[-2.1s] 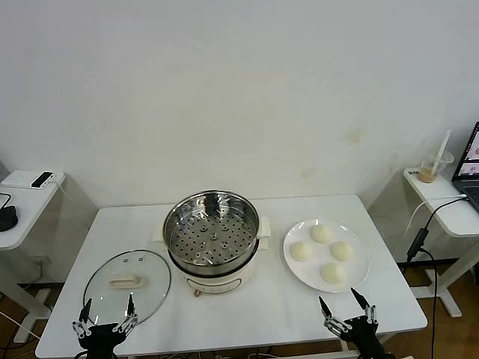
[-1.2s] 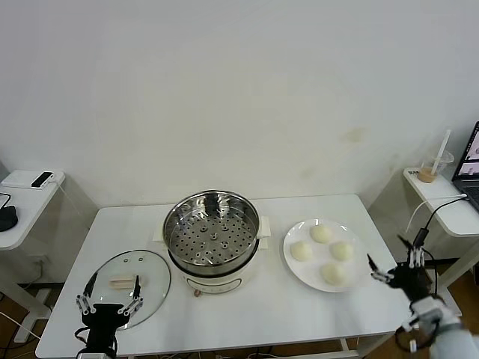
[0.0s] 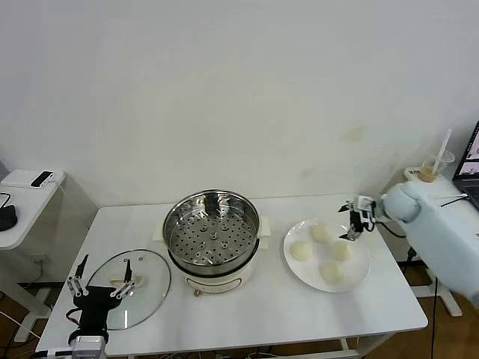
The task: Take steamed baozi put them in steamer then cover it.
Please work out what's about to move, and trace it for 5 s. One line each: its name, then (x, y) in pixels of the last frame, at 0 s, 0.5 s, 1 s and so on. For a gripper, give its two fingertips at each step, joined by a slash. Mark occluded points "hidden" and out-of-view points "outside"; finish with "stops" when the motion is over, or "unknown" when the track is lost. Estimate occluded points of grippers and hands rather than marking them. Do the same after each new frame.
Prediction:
white baozi: (321, 233) (321, 233) (321, 233) (320, 233) (325, 222) (290, 193) (257, 174) (229, 192) (215, 204) (210, 210) (210, 210)
robot's left gripper: (86, 257)/(127, 261) (76, 256)/(117, 260) (71, 257)/(112, 260) (67, 256)/(109, 260) (65, 258)/(107, 261) (68, 259)/(109, 263) (66, 260)/(107, 264) (54, 262)/(96, 265) (42, 266)/(87, 268) (38, 266)/(84, 267) (44, 260)/(89, 262)
robot's right gripper: (338, 214)/(338, 238) (326, 220)/(328, 243) (323, 223)/(326, 245) (323, 224)/(326, 242) (328, 208)/(330, 226) (303, 163)/(307, 184) (239, 168)/(248, 189) (214, 189)/(231, 205) (201, 200)/(221, 210) (201, 201)/(224, 210) (213, 167)/(236, 186)

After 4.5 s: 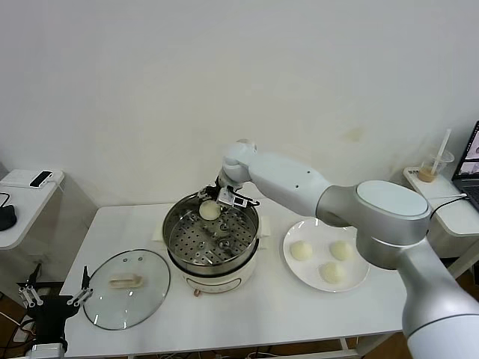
white baozi: (301, 251) (301, 251) (301, 251) (301, 251) (301, 251) (301, 251) (300, 250) (297, 241) (283, 212) (269, 182) (210, 203)
robot's left gripper: (38, 266)/(84, 267) (44, 260)/(89, 262) (48, 254)/(92, 257) (50, 250)/(93, 254) (46, 250)/(89, 255) (43, 251)/(86, 255) (42, 251)/(86, 255) (42, 249)/(86, 254) (46, 246)/(90, 251) (47, 242)/(91, 247) (43, 240)/(88, 245)
robot's right gripper: (201, 201)/(224, 210) (213, 167)/(236, 186) (280, 167)/(291, 194) (314, 207)/(321, 233) (310, 231)/(316, 255) (304, 237)/(309, 260) (302, 240)/(306, 260) (305, 239)/(309, 254) (308, 203)/(311, 219) (260, 176)/(264, 194) (209, 197)/(211, 216)

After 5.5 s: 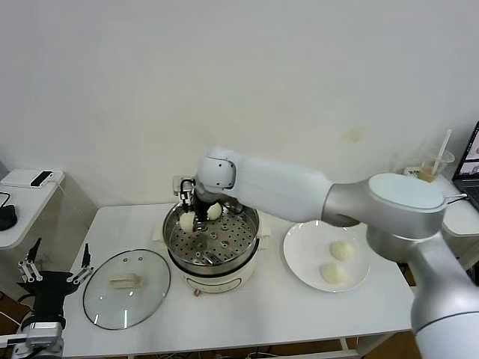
white baozi: (189, 222) (186, 232) stops
white baozi: (333, 272) (333, 272) (333, 272) (333, 272) (333, 272) (333, 272) (333, 272) (333, 272) (334, 264) (337, 246) (293, 245)
robot's left gripper: (39, 240)/(85, 245) (42, 239)/(87, 244) (48, 236)/(93, 242) (46, 240)/(90, 244) (43, 257)/(85, 254) (54, 260)/(94, 257) (49, 263)/(89, 260) (49, 264)/(89, 260) (48, 262)/(89, 258) stops
robot's right gripper: (193, 214)/(194, 232) (191, 218)/(192, 241) (207, 192)/(212, 219) (274, 184)/(283, 211) (339, 223)/(349, 251) (352, 247)/(361, 274) (335, 256)/(343, 282) (332, 262)/(339, 284) (336, 263)/(341, 279) (336, 234)/(340, 251) (286, 188)/(292, 205)

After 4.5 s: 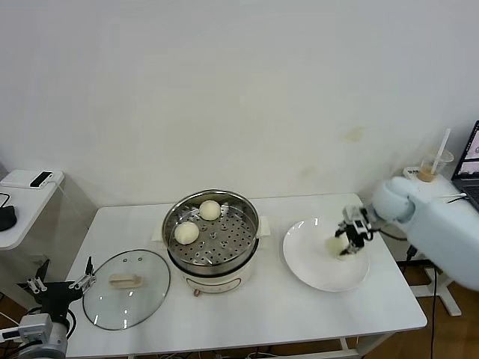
white baozi: (337, 246) (293, 245) (249, 243) (205, 242) (207, 245) (209, 249) (210, 252) stops
robot's left gripper: (47, 261)/(88, 258) (45, 261)/(86, 257) (38, 258)/(81, 254) (28, 258)/(73, 253) (26, 258)/(71, 253) (26, 256)/(71, 251) (29, 253)/(73, 249) (38, 251)/(81, 248) (39, 254)/(82, 252) stops
robot's right gripper: (336, 234)/(340, 251) (286, 188)/(292, 205) (219, 204)/(229, 220) (201, 236)/(215, 248) (204, 248)/(221, 257) (202, 233)/(227, 248) (234, 193)/(250, 217) (314, 202)/(323, 228) (350, 229)/(358, 254) (344, 235)/(350, 259) (342, 241)/(347, 262)

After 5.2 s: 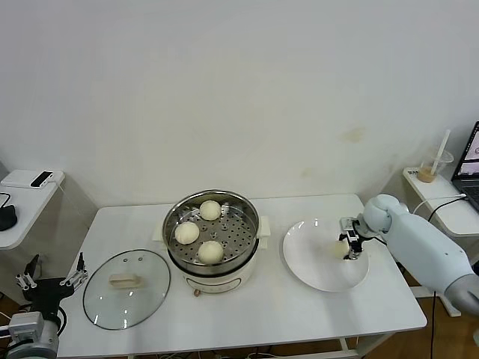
white baozi: (341, 249) (321, 223) (301, 197) (266, 196) (230, 211) (230, 221) (230, 226) stops
robot's left gripper: (36, 257)/(79, 254) (35, 256)/(78, 253) (37, 253)/(80, 251) (39, 249)/(83, 247) (39, 248)/(83, 247) (39, 249)/(82, 248) (39, 249)/(83, 248) (41, 250)/(84, 247) (49, 251)/(91, 249) (62, 248)/(102, 251) (79, 257)/(99, 274)
robot's right gripper: (343, 242)/(347, 261) (346, 233)/(350, 251) (318, 186)/(322, 205) (252, 180)/(255, 200) (234, 203)/(235, 222) (234, 213)/(234, 232) (234, 214)/(234, 235) (232, 195)/(228, 221) (239, 154)/(222, 178) (322, 164)/(294, 173) (384, 220)/(352, 222)

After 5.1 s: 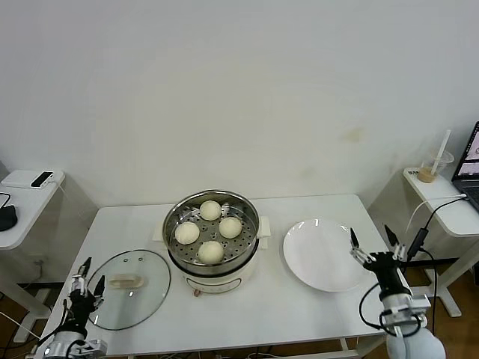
glass lid with cream handle: (127, 289) (127, 289) (127, 289) (127, 288) (125, 286) (117, 282) (94, 266) (99, 242) (133, 229) (172, 226) (211, 223)
robot's left gripper: (87, 259)/(102, 276) (109, 262)/(115, 281) (119, 264)/(123, 283) (120, 252)/(123, 271) (121, 258)/(123, 267) (118, 258)/(119, 260) (88, 245)/(89, 246) (81, 215)/(82, 216) (132, 191)/(133, 193) (189, 186)/(190, 188) (208, 192)/(209, 194)
robot's right gripper: (388, 227)/(356, 229) (400, 250)/(367, 250) (401, 259)/(366, 258) (394, 261)/(360, 261) (394, 259)/(360, 259) (394, 257)/(360, 258) (392, 257)/(358, 259) (389, 260)/(355, 264) (384, 260)/(349, 266) (372, 262)/(339, 268) (366, 263)/(333, 271)

